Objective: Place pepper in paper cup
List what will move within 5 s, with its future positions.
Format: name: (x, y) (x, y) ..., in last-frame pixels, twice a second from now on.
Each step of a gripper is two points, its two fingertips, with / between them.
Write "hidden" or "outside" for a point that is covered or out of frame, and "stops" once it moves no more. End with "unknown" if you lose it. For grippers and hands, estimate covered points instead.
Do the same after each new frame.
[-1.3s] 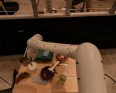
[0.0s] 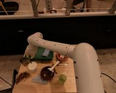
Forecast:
green pepper: (30, 59) (29, 61) (28, 64) (28, 66) (29, 65) (30, 65) (30, 65) (32, 65) (39, 66) (47, 65) (47, 65)
robot's right gripper: (29, 59)/(28, 58) (28, 60)/(27, 59) (26, 62)/(25, 62) (27, 66)/(26, 65) (29, 66)/(28, 66) (30, 65)/(29, 65) (33, 66)/(26, 64) (36, 67)/(23, 63) (36, 67)/(23, 63) stops

